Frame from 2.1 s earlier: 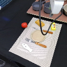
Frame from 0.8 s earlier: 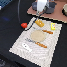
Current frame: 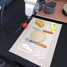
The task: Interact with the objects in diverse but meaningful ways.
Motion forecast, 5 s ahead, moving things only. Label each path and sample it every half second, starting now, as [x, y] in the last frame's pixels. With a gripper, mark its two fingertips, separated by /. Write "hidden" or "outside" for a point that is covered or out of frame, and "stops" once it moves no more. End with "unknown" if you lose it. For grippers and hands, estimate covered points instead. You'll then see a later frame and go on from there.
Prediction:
red tomato: [24, 25] [24, 25] [24, 25] [24, 25] [24, 25] [24, 25] [24, 25] hidden [25, 26] [26, 24] [29, 23]
gripper: [29, 15]/[30, 9] [26, 19]/[28, 12] [24, 21]/[26, 14] [22, 23]/[24, 17] [22, 24]/[24, 18] [22, 25]/[24, 19] [22, 27]/[25, 20] [23, 28]/[25, 22] [23, 28]/[24, 24] [24, 26]/[25, 22] [27, 24]/[29, 21]

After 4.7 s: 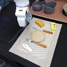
red tomato: [26, 23] [30, 24] [34, 26] [36, 30] [38, 32] [39, 34] [39, 34] [39, 35] [40, 35] [39, 36] [39, 35]
gripper: [25, 24]/[26, 21] [28, 25]/[30, 21] [32, 28]/[34, 24] [34, 31]/[37, 28] [37, 35]/[39, 31] [36, 36]/[40, 30] [36, 30]/[42, 24] [40, 21]/[44, 15] [41, 19]/[45, 13] [37, 19]/[44, 15] [38, 18]/[44, 13]

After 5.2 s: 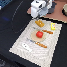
red tomato: [40, 35] [41, 32] [41, 32] [40, 33] [40, 33] stops
toy bread loaf: [40, 23] [40, 23] [40, 23] [40, 23] [40, 23] [40, 22] [36, 21] [32, 25] [30, 29] [28, 31] [27, 32]
gripper: [38, 18]/[44, 14] [37, 21]/[43, 17] [37, 22]/[43, 18] [37, 24]/[42, 20] [38, 23]/[41, 20] [38, 21]/[41, 19] [33, 21]/[37, 19] [28, 24]/[32, 22] [25, 28]/[30, 26] [25, 30]/[30, 28] [22, 29]/[30, 26]

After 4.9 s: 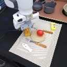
gripper: [23, 29]/[30, 26] [20, 27]/[29, 24] [14, 28]/[24, 24] [8, 31]/[20, 27] [8, 38]/[18, 31] [13, 42]/[22, 35] [17, 44]/[26, 37] [18, 47]/[27, 40] [21, 48]/[30, 42] [23, 49]/[32, 43] [24, 49]/[33, 44]

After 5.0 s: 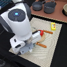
white toy fish: [27, 48] [28, 48] [28, 48] [33, 40] [39, 33] [44, 25] [47, 20] [43, 20] [39, 21] [37, 22] [37, 23]
gripper: [24, 49]/[33, 44] [25, 49]/[29, 47] [26, 49]/[29, 47] [31, 42]/[34, 40] [38, 32]/[40, 30] [44, 24]/[45, 22] [47, 18]/[48, 17] [43, 18]/[44, 16] [38, 20]/[39, 18] [38, 20]/[39, 19] [37, 21]/[39, 18]

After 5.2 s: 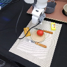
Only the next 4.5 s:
small yellow carton: [53, 26] [53, 26] [53, 26] [53, 26] [53, 26] [53, 26] [53, 26] [53, 26] [53, 26] [55, 23]
gripper: [37, 22]/[40, 17] [37, 19]/[43, 15] [39, 18]/[48, 16] [41, 18]/[49, 17] [45, 20]/[54, 18] [48, 23]/[57, 22] [49, 26]/[57, 25] [50, 26]/[55, 26] [51, 26]/[54, 26] [54, 22]/[58, 22]

